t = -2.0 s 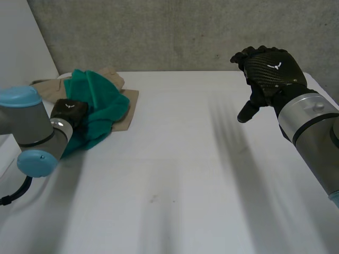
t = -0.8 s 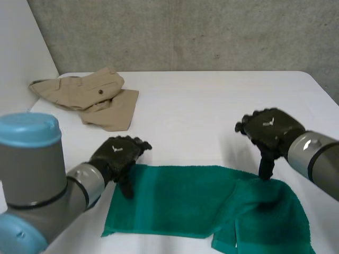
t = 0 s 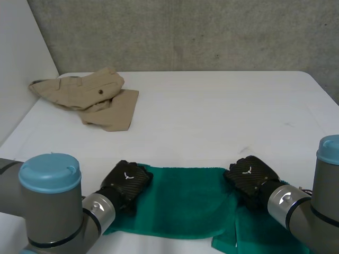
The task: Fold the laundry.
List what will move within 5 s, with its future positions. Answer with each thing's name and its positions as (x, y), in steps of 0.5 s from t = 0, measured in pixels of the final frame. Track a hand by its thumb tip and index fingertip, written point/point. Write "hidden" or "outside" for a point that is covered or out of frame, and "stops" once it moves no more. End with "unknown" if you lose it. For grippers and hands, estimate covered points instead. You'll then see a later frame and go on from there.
green towel: (212, 208) (220, 183) (195, 149) (180, 121) (179, 152) (177, 152) (173, 150) (180, 151) (190, 154) (199, 156) (198, 157)
left robot hand: (131, 213)/(149, 183) (126, 144)/(142, 119) (114, 137)/(128, 115) (105, 130)/(117, 110) (114, 150)/(122, 135) (113, 147)/(121, 132) (112, 146)/(120, 131) (113, 151)/(123, 128) (115, 159)/(127, 126) (116, 166)/(131, 124) (109, 159)/(123, 121)
right robot hand: (248, 205)/(227, 179) (250, 146)/(233, 122) (246, 123)/(224, 101) (241, 93)/(215, 69) (218, 119)/(200, 79) (238, 176)/(233, 147) (232, 154)/(229, 136) (241, 154)/(236, 131) (255, 159)/(247, 128) (269, 165)/(257, 125) (274, 164)/(261, 127)

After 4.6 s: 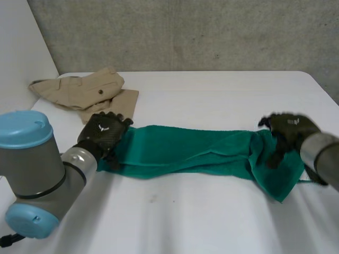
green towel: (201, 156) (198, 157) (194, 158) (191, 159) (192, 161) (193, 161) (195, 162) (195, 161) (186, 146) (177, 131) (181, 132)
left robot hand: (116, 168)/(131, 123) (107, 156)/(121, 120) (99, 145)/(110, 117) (90, 133)/(100, 114) (97, 138)/(107, 119) (99, 139)/(109, 120) (95, 140)/(105, 122) (90, 144)/(100, 125) (95, 150)/(104, 126) (101, 156)/(108, 127) (104, 159)/(112, 135)
right robot hand: (272, 166)/(260, 125) (275, 164)/(261, 128) (278, 162)/(262, 131) (281, 161)/(263, 134) (253, 184)/(245, 154) (246, 176)/(243, 153) (269, 159)/(259, 140) (296, 145)/(275, 127) (278, 153)/(259, 130) (260, 160)/(244, 133) (270, 160)/(254, 132)

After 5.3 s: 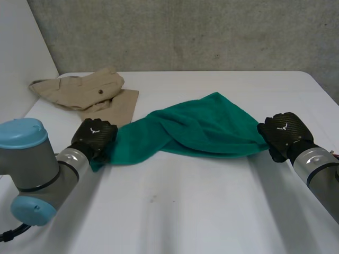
green towel: (183, 132) (196, 130) (204, 144) (198, 53) (177, 101) (184, 167) (185, 153) (185, 151) (185, 150) (186, 151) (188, 153)
left robot hand: (106, 160)/(114, 140) (85, 115)/(93, 96) (84, 123)/(93, 109) outside (107, 117)/(113, 99) (64, 216)/(86, 190) (93, 143)/(101, 126) (95, 139)/(104, 107) (101, 145)/(111, 101) (109, 156)/(120, 108) (111, 155)/(123, 107)
right robot hand: (276, 159)/(261, 131) (307, 108)/(290, 81) (308, 111)/(289, 91) outside (262, 111)/(248, 91) (324, 190)/(297, 166) (279, 130)/(266, 112) (279, 114)/(268, 84) (282, 130)/(271, 97) (267, 167)/(255, 140) (219, 166)/(204, 141)

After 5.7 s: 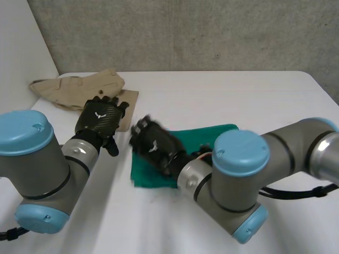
green towel: (190, 156) (188, 159) (179, 161) (168, 164) (168, 167) (168, 167) (166, 166) (180, 152) (205, 130) (283, 113) (313, 114)
left robot hand: (115, 154)/(127, 105) (127, 151)/(141, 100) (132, 143)/(144, 91) (140, 160)/(148, 112) (152, 164)/(168, 115) (159, 149)/(188, 95) (163, 150)/(197, 94) (163, 151)/(197, 96) (163, 151)/(197, 97) (164, 153)/(196, 99) (160, 144)/(190, 90)
right robot hand: (151, 164)/(132, 142) (196, 156)/(179, 133) (207, 155)/(190, 122) (187, 170)/(172, 127) (202, 165)/(191, 122) (207, 180)/(199, 136) (199, 193)/(193, 153) (208, 165)/(202, 133) (231, 121)/(226, 102) (307, 115)/(308, 101) outside

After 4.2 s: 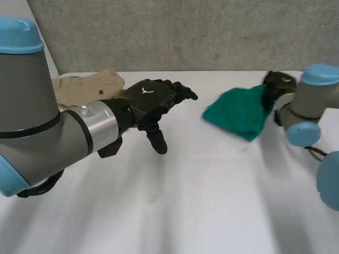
green towel: (238, 112) (313, 114) stops
khaki shorts: (87, 99) (87, 99) (87, 99) (87, 99) (86, 94) (149, 133) (189, 170) (189, 176) (198, 167) (191, 147) (183, 119)
left robot hand: (163, 152)/(197, 98) (164, 153)/(196, 101) (157, 138)/(186, 84) (96, 125)/(115, 85) (77, 94)/(86, 72) (151, 135)/(173, 94) (146, 147)/(165, 92) (118, 144)/(132, 107) (128, 146)/(142, 128) (124, 111)/(133, 97) (120, 54)/(126, 40)
right robot hand: (266, 103)/(264, 86) (334, 123)/(338, 110) outside (219, 186)/(193, 143) (228, 185)/(203, 141) (251, 161)/(233, 114) (220, 183)/(192, 134) (188, 231)/(156, 190) (199, 219)/(175, 191) (231, 146)/(215, 123) (252, 60)/(243, 41)

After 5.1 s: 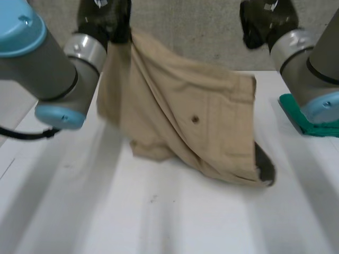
khaki shorts: (185, 112) (155, 122) (154, 123) (152, 125) (151, 130) (152, 136) (153, 138) (147, 132) (140, 117) (142, 117) (142, 114)
left robot hand: (122, 40)/(128, 28) (131, 69)/(138, 50) (130, 72)/(136, 53) (127, 71)/(133, 53) (132, 99)/(142, 75) (142, 147)/(158, 111) (137, 152)/(151, 123) (102, 102)/(109, 82) (76, 69)/(73, 48) (94, 67)/(90, 47) (94, 67)/(90, 48)
right robot hand: (251, 45)/(244, 26) (238, 115)/(234, 77) (183, 165)/(182, 129) (173, 150)/(174, 122) (175, 147)/(174, 119) (186, 152)/(179, 119) (185, 144)/(177, 120) (186, 106)/(178, 90) (214, 137)/(199, 93) (176, 157)/(173, 121) (177, 117)/(176, 102)

